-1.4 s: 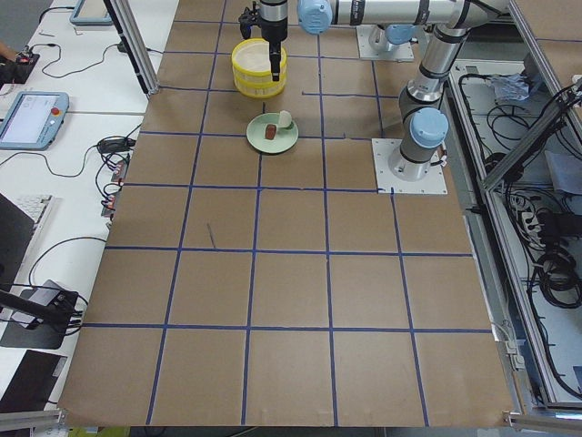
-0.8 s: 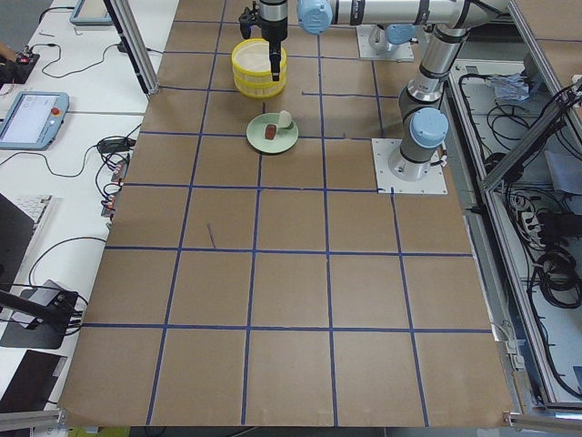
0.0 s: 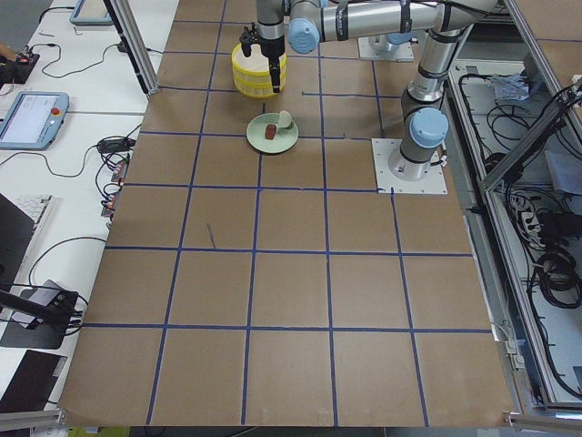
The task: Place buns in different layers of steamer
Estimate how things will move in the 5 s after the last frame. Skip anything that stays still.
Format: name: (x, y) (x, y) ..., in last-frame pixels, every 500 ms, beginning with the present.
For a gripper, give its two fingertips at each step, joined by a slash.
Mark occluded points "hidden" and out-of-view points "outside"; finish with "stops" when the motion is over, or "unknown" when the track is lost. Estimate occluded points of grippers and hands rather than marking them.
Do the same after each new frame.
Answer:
white bun: (285, 119) (285, 119) (285, 119) (285, 119) (285, 119) (285, 119) (285, 119) (284, 118) (279, 112) (267, 91) (259, 78)
yellow steamer layer: (259, 62) (259, 62) (259, 62) (259, 62) (259, 62) (259, 62) (260, 62) (258, 55) (256, 46) hidden hidden
right gripper: (276, 93)/(276, 85) (278, 105)/(277, 97) (280, 117)/(279, 108) (281, 126)/(280, 117) (282, 124)/(281, 116) (284, 122)/(283, 114) (286, 120)/(285, 113) (286, 118)/(285, 112) (281, 110)/(281, 104) (269, 88)/(270, 83) (261, 75)/(263, 71)

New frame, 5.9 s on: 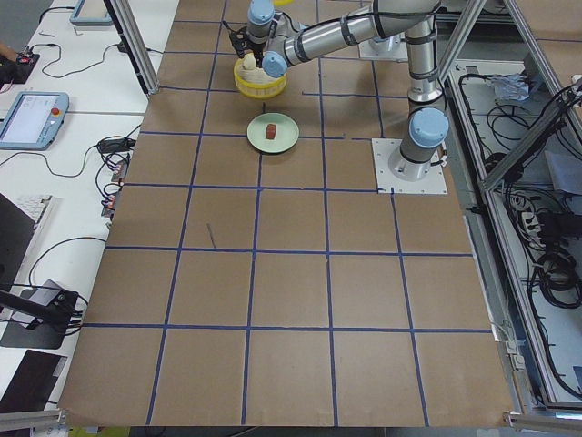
brown bun: (270, 132) (270, 132) (270, 132) (270, 132) (269, 131) (264, 122) (259, 109) (256, 78) (260, 66) (263, 56) (262, 54)
yellow steamer layer: (276, 0) (271, 4) (265, 21) (260, 40) (256, 56) (258, 59) stops
right gripper: (248, 60)/(254, 58) (252, 96)/(254, 88) (257, 111)/(258, 103) (263, 124)/(264, 116) (267, 134)/(268, 126) (263, 125)/(263, 118) (258, 110)/(259, 104) (256, 79)/(257, 73) (259, 67)/(260, 61) (262, 57)/(263, 52) (261, 55)/(262, 50)

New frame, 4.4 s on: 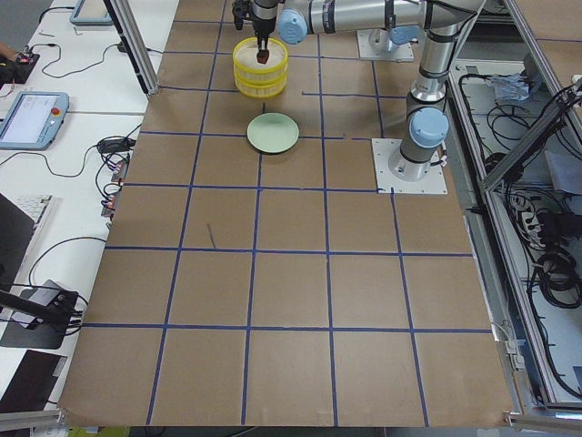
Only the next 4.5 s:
brown bun: (263, 56) (262, 55) (260, 50) (258, 46) (259, 48) (261, 61) (263, 68) stops
right gripper: (262, 57)/(263, 52) (261, 56)/(262, 50) (259, 52)/(261, 46) (258, 47)/(259, 42) (256, 46)/(258, 40) (254, 49)/(258, 42) (257, 60)/(260, 52) (265, 77)/(265, 69) (274, 77)/(273, 69) (283, 77)/(282, 69)
left gripper: (262, 42)/(262, 36) (262, 42)/(262, 35) (261, 37)/(261, 29) (261, 31)/(261, 23) (260, 27)/(260, 20) outside outside outside outside outside

